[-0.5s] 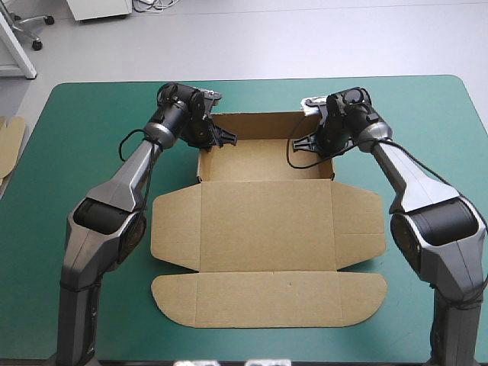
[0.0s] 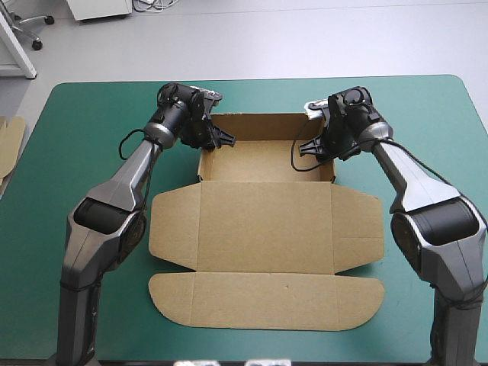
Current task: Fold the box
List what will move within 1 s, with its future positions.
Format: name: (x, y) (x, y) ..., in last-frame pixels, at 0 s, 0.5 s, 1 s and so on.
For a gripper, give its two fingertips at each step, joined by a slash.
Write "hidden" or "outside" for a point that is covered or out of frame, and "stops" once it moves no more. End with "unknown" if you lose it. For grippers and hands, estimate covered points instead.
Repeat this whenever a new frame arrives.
left gripper: (204, 153)/(211, 153) (204, 145)/(216, 145) (198, 128)/(210, 127)
right gripper: (320, 163)/(329, 163) (324, 160)/(335, 159) (332, 139)/(344, 138)

